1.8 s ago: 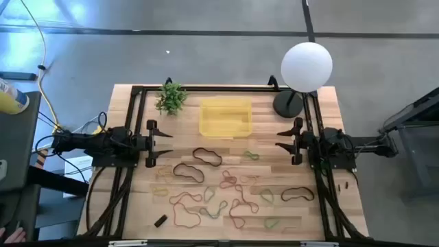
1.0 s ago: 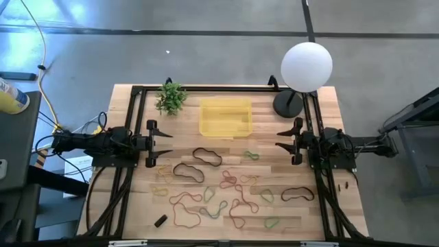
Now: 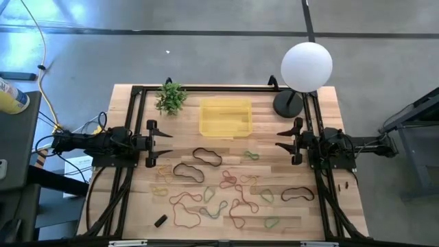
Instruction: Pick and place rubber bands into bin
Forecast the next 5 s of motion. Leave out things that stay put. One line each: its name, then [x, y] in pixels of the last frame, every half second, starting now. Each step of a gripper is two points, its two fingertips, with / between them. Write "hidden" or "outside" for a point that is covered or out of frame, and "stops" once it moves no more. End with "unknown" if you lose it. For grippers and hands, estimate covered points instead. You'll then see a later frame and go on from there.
robot's left gripper: [173, 138]/[173, 151] [173, 138]/[173, 151] [173, 138]/[173, 151] [173, 138]/[173, 151] [173, 138]/[173, 151] [173, 138]/[173, 151] [173, 138]/[173, 151] [169, 133]/[169, 146] [157, 132]/[156, 147] [203, 151]/[197, 162] [207, 155]/[201, 165]
robot's right gripper: [276, 143]/[276, 134] [276, 143]/[276, 134] [276, 143]/[276, 134] [276, 143]/[276, 134] [276, 143]/[276, 134] [276, 143]/[276, 134] [276, 141]/[276, 133] [285, 138]/[283, 130] [300, 137]/[299, 127] [275, 144]/[273, 135] [263, 149]/[263, 140]

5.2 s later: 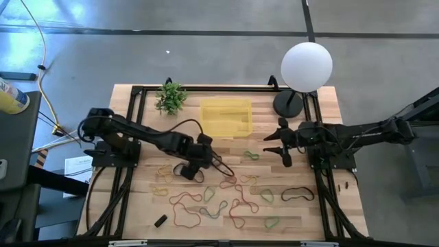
black rubber band: [207, 156] [207, 156] [207, 156] [207, 156] [207, 156] [209, 156] [215, 150] [217, 136] [219, 111] [222, 108] [226, 117]
robot's left gripper: [208, 155]/[203, 165] [212, 158]/[207, 168] [211, 159]/[208, 167] [210, 158]/[208, 164] [209, 162]/[209, 163] [211, 162]/[211, 162] [216, 155]/[216, 155] [219, 131]/[219, 131] [220, 109]/[220, 109] [222, 112]/[222, 112] [223, 109]/[223, 112]

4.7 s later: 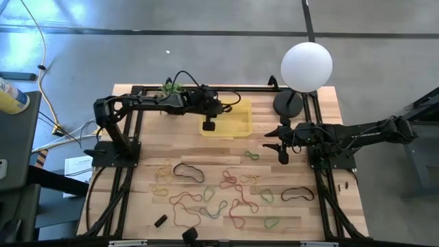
black rubber band: [223, 109] [228, 122] stops
robot's left gripper: [223, 111]/[223, 112] [223, 108]/[223, 115] [224, 133]/[221, 140] [204, 168]/[201, 174] [188, 176]/[186, 182] stops
robot's right gripper: [262, 144]/[263, 136] [262, 145]/[263, 137] [259, 154]/[260, 147] [255, 164]/[256, 156] [252, 164]/[252, 157] [252, 162]/[253, 155] [253, 158]/[254, 152] [254, 157]/[255, 150] [252, 157]/[254, 151] [253, 155]/[253, 155] [252, 154]/[252, 154]

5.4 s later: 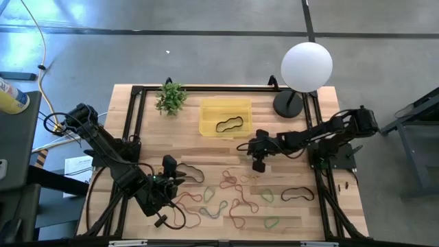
small green rubber band: [248, 152] hidden hidden [241, 120] stops
robot's left gripper: [186, 174]/[185, 179] [186, 174]/[185, 179] [186, 175]/[185, 180] [186, 174]/[185, 179] [187, 174]/[186, 179] [186, 173]/[185, 178] [180, 162]/[179, 165] [186, 160]/[184, 162] [187, 161]/[185, 166] [189, 163]/[187, 168] [189, 163]/[189, 164]
robot's right gripper: [247, 154]/[247, 154] [241, 154]/[241, 154] [236, 137]/[236, 137] [241, 115]/[241, 115] [241, 116]/[242, 112] [240, 118]/[242, 111] [233, 147]/[232, 140] [235, 172]/[233, 166] [237, 185]/[236, 176] [240, 188]/[239, 181] [241, 187]/[240, 180]

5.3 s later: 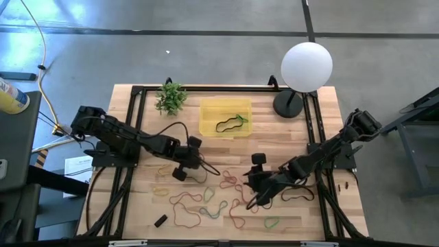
black rubber band: [193, 172] [205, 145] [212, 124] [219, 117] stops
robot's left gripper: [198, 162]/[198, 162] [218, 137]/[218, 137] [214, 107]/[214, 107] [221, 109]/[221, 109] [223, 112]/[223, 113] [219, 114]/[217, 120] [198, 130]/[195, 135] [179, 150]/[176, 156] [162, 159]/[162, 165] [162, 164]/[163, 170] [160, 165]/[162, 170]
robot's right gripper: [244, 183]/[243, 176] [248, 178]/[248, 172] [248, 176]/[248, 169] [248, 173]/[248, 167] [248, 172]/[248, 166] [248, 170]/[248, 164] [245, 162]/[246, 156] [244, 162]/[245, 156] [241, 161]/[242, 155] [239, 158]/[240, 151] [238, 160]/[238, 154]

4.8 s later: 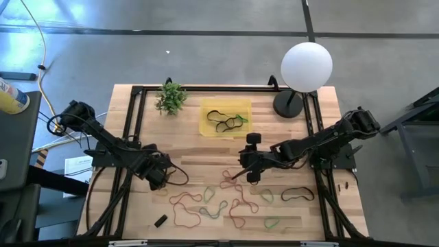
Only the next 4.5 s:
yellow rubber band: [165, 172] [165, 172] [165, 172] [165, 172] [167, 172] hidden hidden hidden [209, 122] [215, 121]
robot's left gripper: [160, 164]/[161, 170] [160, 165]/[161, 170] [160, 166]/[162, 171] [161, 169]/[161, 169] [165, 166]/[165, 166] [176, 161]/[176, 161] [186, 147]/[186, 147] [203, 130]/[203, 130] [208, 119]/[208, 119] [219, 115]/[219, 115]

